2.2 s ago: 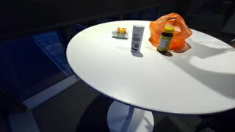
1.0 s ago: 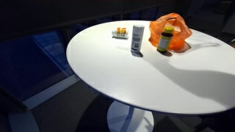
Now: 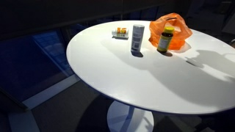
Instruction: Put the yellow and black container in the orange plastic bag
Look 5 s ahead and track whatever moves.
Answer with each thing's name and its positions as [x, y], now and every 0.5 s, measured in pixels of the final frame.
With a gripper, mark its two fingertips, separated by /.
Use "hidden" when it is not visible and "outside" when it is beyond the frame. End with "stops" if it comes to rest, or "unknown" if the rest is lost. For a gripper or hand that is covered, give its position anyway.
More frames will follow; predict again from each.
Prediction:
black robot gripper: outside outside outside outside outside [167, 22]/[161, 18] [164, 26]/[158, 21] [164, 30]/[158, 25] [167, 32]/[161, 27] [171, 32]/[166, 27] [173, 33]/[168, 28]

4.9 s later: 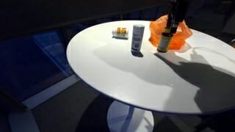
yellow and black container: [166, 39] [166, 39] [165, 32] [165, 18] [166, 10] [167, 2] [167, 6] [167, 15] [167, 22] [165, 27] [165, 28]
black robot gripper: [173, 33]/[168, 28] [170, 34]/[168, 30] [169, 24]/[168, 21] [169, 10]/[168, 7] outside outside outside outside [168, 14]/[168, 12] [166, 19]/[166, 16] [166, 20]/[166, 17]

